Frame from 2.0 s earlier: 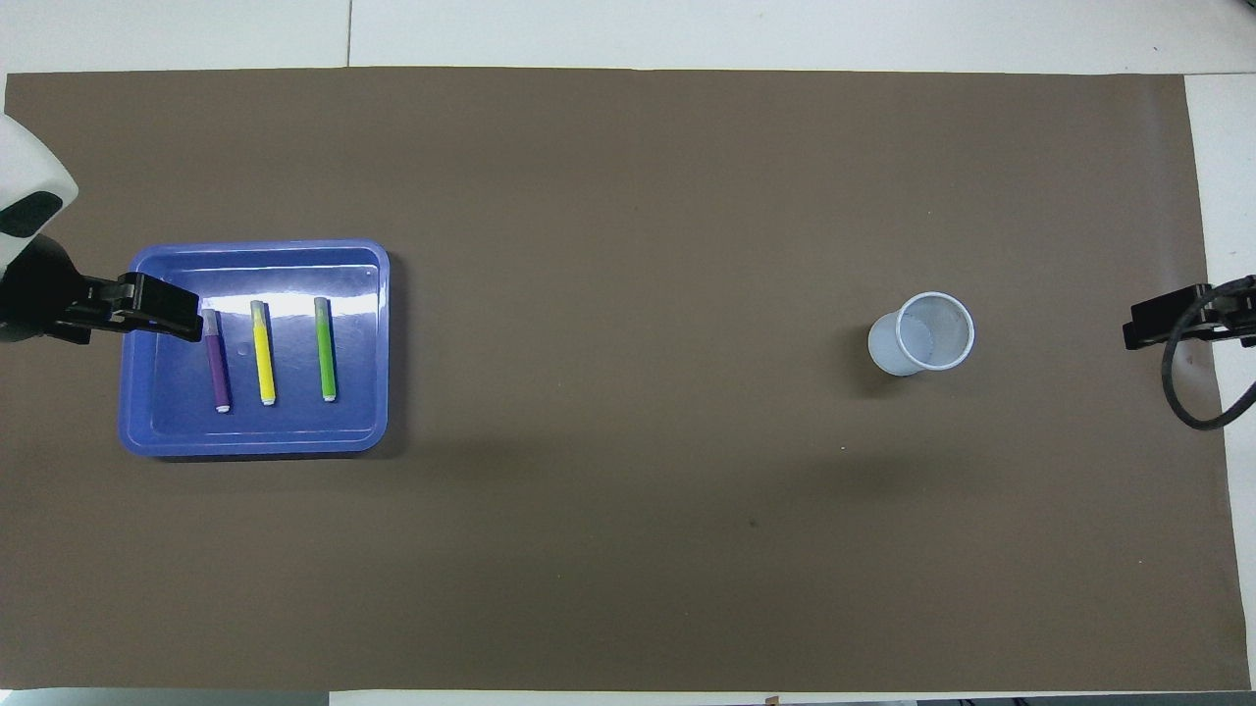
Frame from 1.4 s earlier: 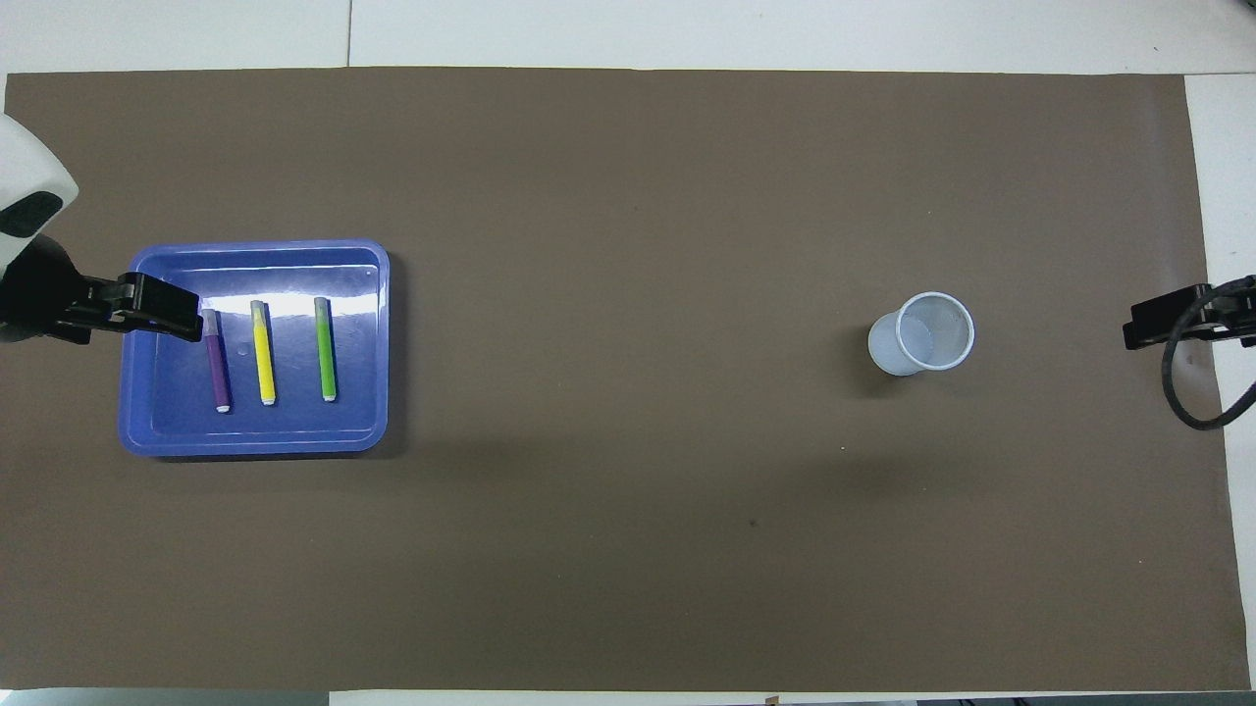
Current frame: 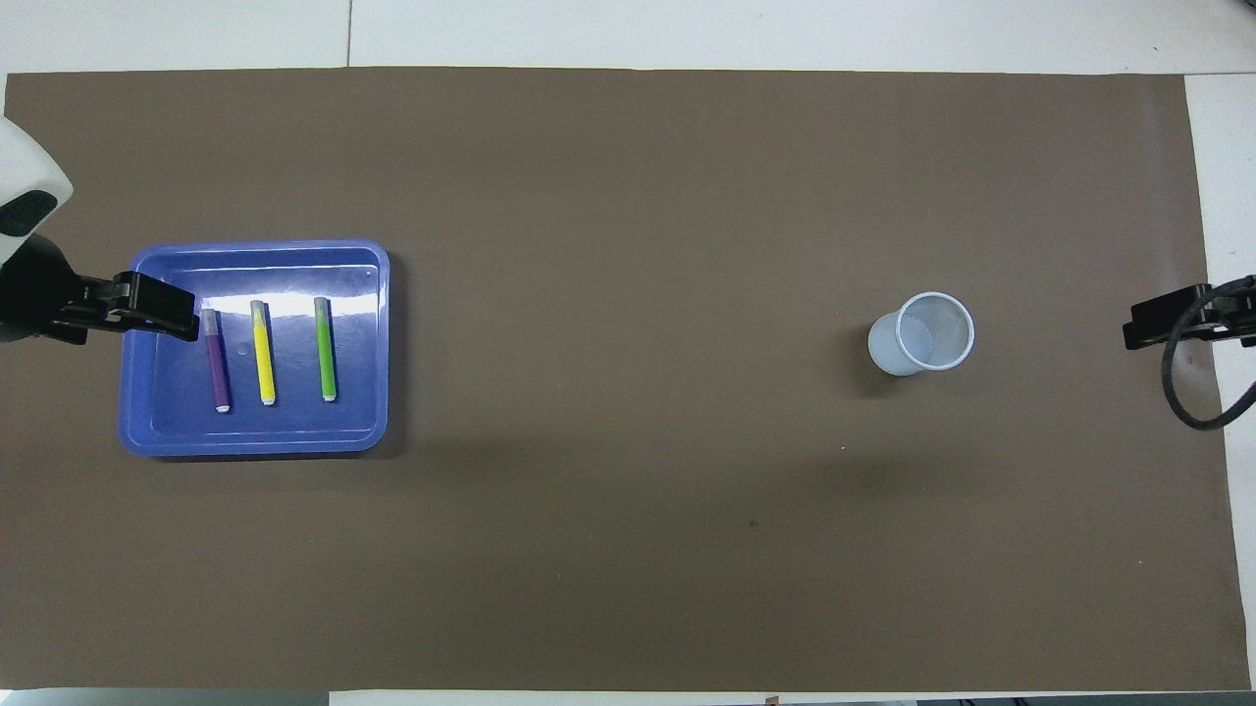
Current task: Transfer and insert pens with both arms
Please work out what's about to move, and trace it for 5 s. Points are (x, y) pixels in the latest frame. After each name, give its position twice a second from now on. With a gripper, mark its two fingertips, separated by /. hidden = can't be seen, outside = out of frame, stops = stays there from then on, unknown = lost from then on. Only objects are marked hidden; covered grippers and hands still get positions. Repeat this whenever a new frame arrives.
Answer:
purple pen: (218, 361) (218, 361) (218, 361) (218, 361) (218, 361) (217, 361) (216, 360) (215, 359) (215, 352) (218, 331) (281, 314)
robot's left gripper: (185, 327)/(79, 331) (186, 328)/(80, 332) (189, 330)/(83, 334) (200, 341)/(108, 347) (200, 352)/(123, 362) (213, 352)/(151, 363) (226, 347)/(174, 357) (218, 345)/(192, 350) (215, 340)/(203, 342) (202, 324)/(189, 326) (266, 285)/(255, 294)
robot's right gripper: (1234, 335)/(1128, 337) (1234, 335)/(1128, 337) (1234, 335)/(1129, 337) (1226, 334)/(1121, 337) (1194, 334)/(1096, 336) (1174, 339)/(1079, 335) (1166, 343)/(1072, 340) (1099, 345)/(1013, 356) (1017, 368)/(949, 364) (933, 395)/(883, 370) (866, 403)/(821, 366)

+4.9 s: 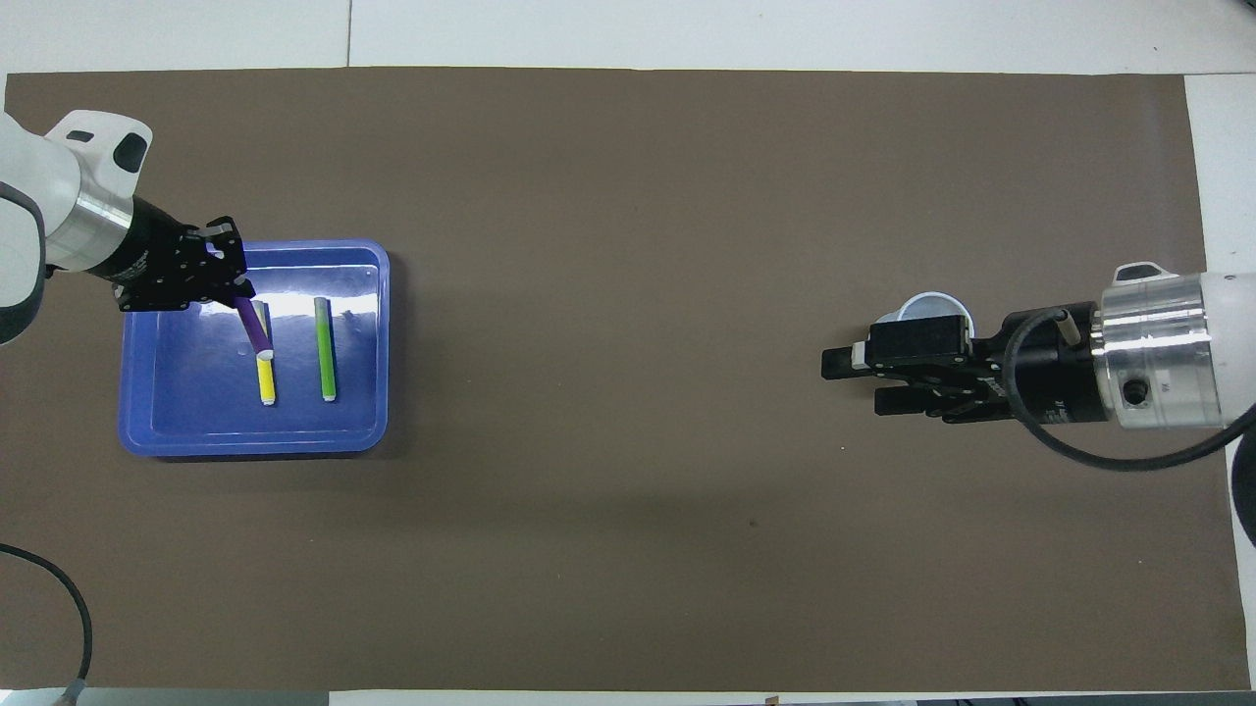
purple pen: (247, 314) (394, 314) (533, 334) (588, 362) (609, 368) (612, 367) (612, 363) (608, 358) (605, 357) (671, 386) (851, 344)
robot's left gripper: (241, 288)/(228, 295) (385, 294)/(377, 309) (550, 341)/(549, 357) (571, 356)/(571, 372) (598, 359)/(600, 376) (598, 359)/(599, 375) (595, 356)/(597, 372) (591, 350)/(592, 366) (588, 343)/(590, 369) (537, 284)/(544, 381) (428, 290)/(399, 376)
robot's right gripper: (876, 400)/(830, 368) (816, 392)/(775, 349) (738, 404)/(690, 357) (700, 403)/(647, 359) (674, 393)/(623, 354) (661, 377)/(622, 347) (664, 363)/(629, 335) (654, 347)/(640, 335) (653, 345)/(642, 336) (695, 370)/(682, 366) (902, 327)/(887, 331)

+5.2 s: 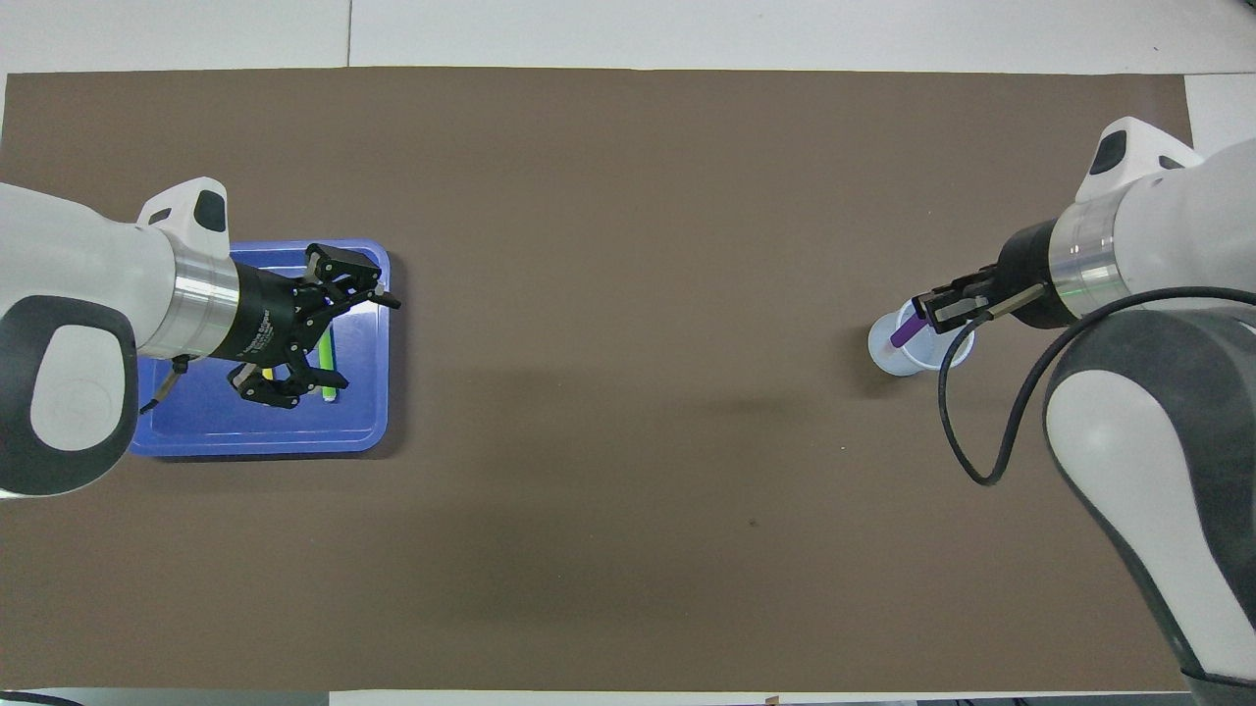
purple pen: (917, 324) (973, 304) (962, 311) (936, 333) (918, 326) (918, 326) hidden hidden hidden hidden hidden
yellow pen: (263, 353) (263, 353) (263, 353) (263, 353) (263, 353) (261, 353) (259, 350) (297, 341) (415, 333) (536, 341) (571, 358)
robot's left gripper: (390, 300)/(346, 374) (285, 315)/(215, 344) (264, 313)/(196, 320) (270, 329)/(215, 334) (275, 339)/(228, 343) (259, 342)/(247, 343) (262, 340)/(249, 342) (314, 319)/(303, 328) (445, 324)/(439, 339) (553, 328)/(553, 344) (557, 350)/(559, 366)
robot's right gripper: (930, 305)/(915, 311) (990, 277)/(975, 285) (969, 290)/(956, 297) (947, 320)/(934, 327) (980, 295)/(923, 325) (934, 312)/(870, 337) (851, 360)/(784, 354) (801, 386)/(738, 362) (765, 358)/(716, 315) (682, 357)/(627, 318) (648, 368)/(601, 342)

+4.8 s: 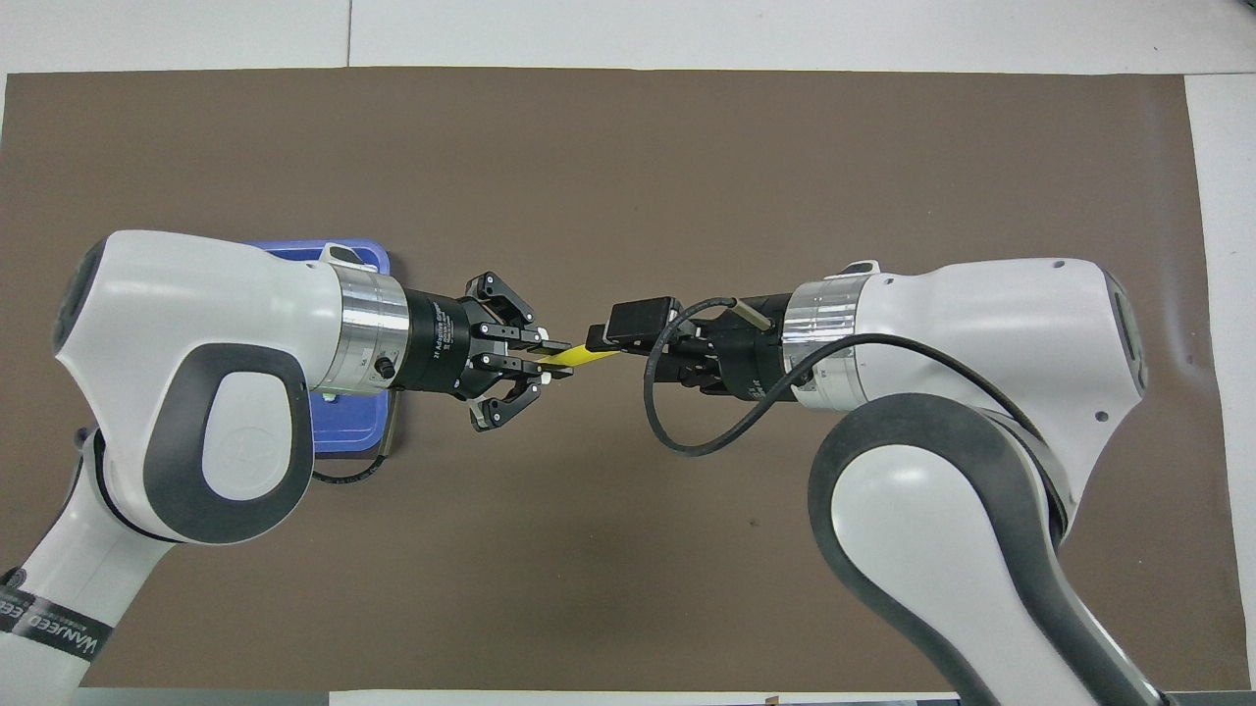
yellow pen: (571, 357) (569, 358) (569, 358) (569, 356) (571, 355) (571, 355) (623, 366) (810, 348) (928, 322) (934, 321) (912, 325)
robot's left gripper: (560, 348)/(561, 365) (560, 349)/(562, 365) (562, 348)/(565, 364) (562, 347)/(565, 363) (562, 346)/(564, 362) (561, 347)/(564, 363) (540, 307)/(552, 389) (481, 303)/(466, 394) (385, 314)/(338, 382) (325, 322)/(257, 344) (335, 329)/(266, 332)
robot's right gripper: (650, 369)/(599, 340) (636, 364)/(599, 344) (621, 368)/(586, 351) (617, 357)/(595, 345) (619, 352)/(601, 343) (616, 351)/(604, 344) (641, 356)/(628, 351) (867, 329)/(852, 334) (960, 292)/(948, 303) (951, 304)/(940, 315) (965, 300)/(930, 336)

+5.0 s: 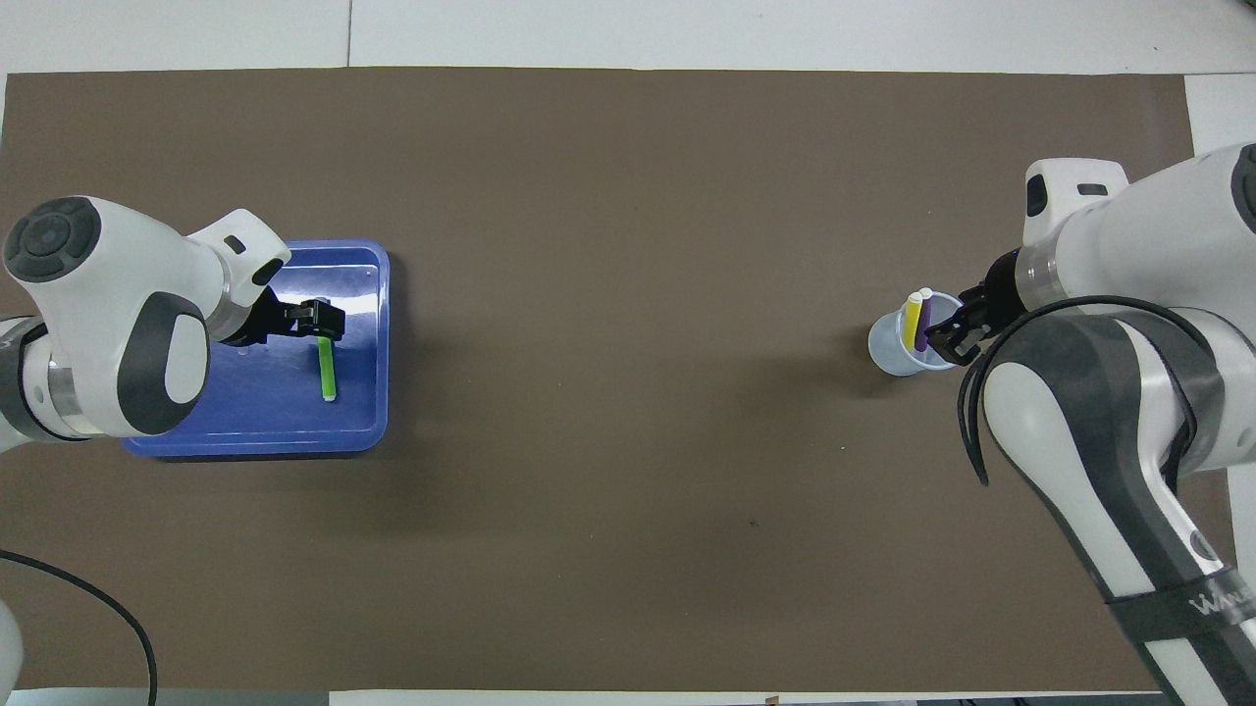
green pen: (326, 349) (326, 349) (326, 351) (322, 348) (347, 345) (444, 344) (517, 356) (545, 378) (547, 380) (549, 382) (558, 390)
robot's left gripper: (336, 330)/(268, 332) (345, 333)/(295, 334) (329, 336)/(317, 336) (325, 334)/(313, 335) (344, 324)/(333, 332) (446, 327)/(440, 342) (527, 361)/(526, 378) (537, 366)/(537, 382) (547, 369)/(547, 386) (546, 368)/(546, 384) (544, 353)/(546, 392)
robot's right gripper: (966, 298)/(930, 337) (917, 307)/(856, 342) (802, 340)/(736, 319) (730, 359)/(668, 315) (713, 363)/(653, 318) (646, 389)/(579, 348) (621, 387)/(557, 340) (614, 382)/(562, 345) (602, 387)/(556, 355) (585, 377)/(570, 367) (584, 379)/(571, 371)

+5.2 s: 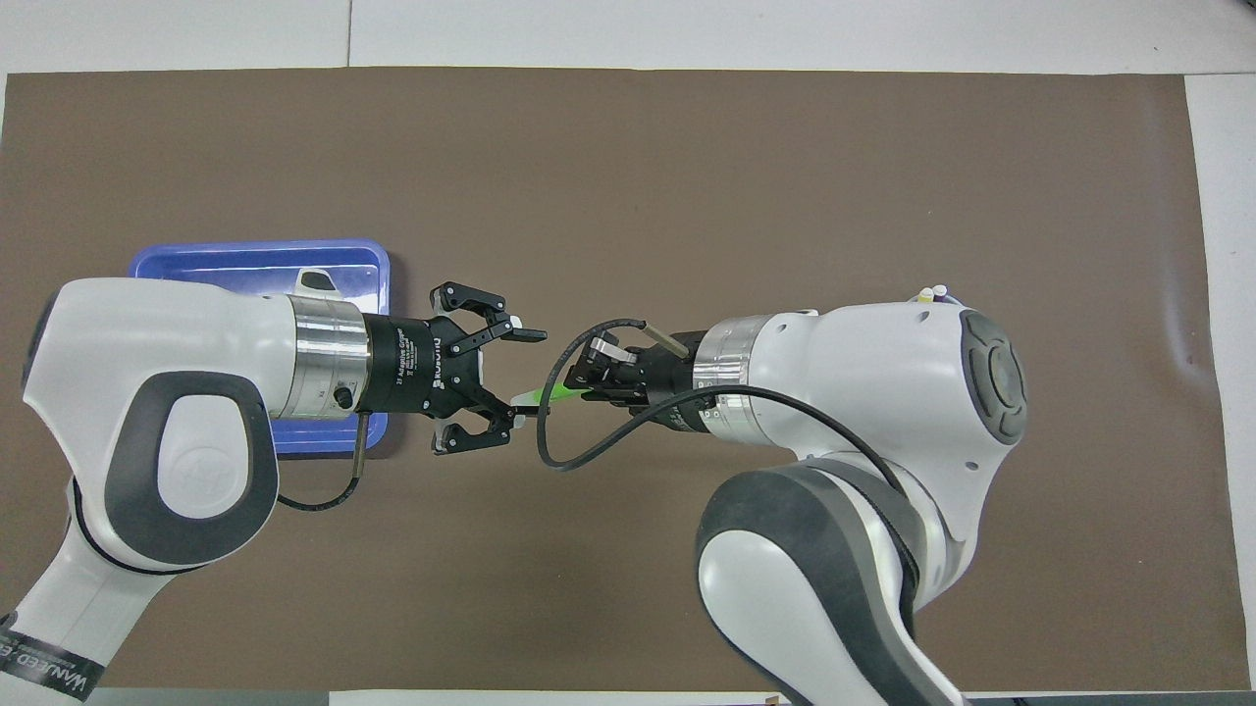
green pen: (561, 392) (791, 376) (926, 332) (958, 337) (957, 346) (920, 338) (911, 343) stops
robot's left gripper: (536, 336)/(539, 402) (514, 311)/(521, 404) (483, 305)/(478, 397) (336, 311)/(288, 387) (226, 323)/(129, 354) (175, 356)/(62, 352) (169, 349)/(59, 348) (174, 341)/(66, 340) (175, 329)/(68, 329) stops
robot's right gripper: (588, 386)/(576, 377) (800, 371)/(785, 371) (937, 307)/(923, 316) (982, 313)/(969, 322) (969, 327)/(957, 335) (987, 304)/(941, 334) (1045, 278)/(968, 319) (1211, 304)/(1112, 333) (1248, 321)/(1148, 341) (1226, 329)/(1123, 343) (1214, 338)/(1107, 346)

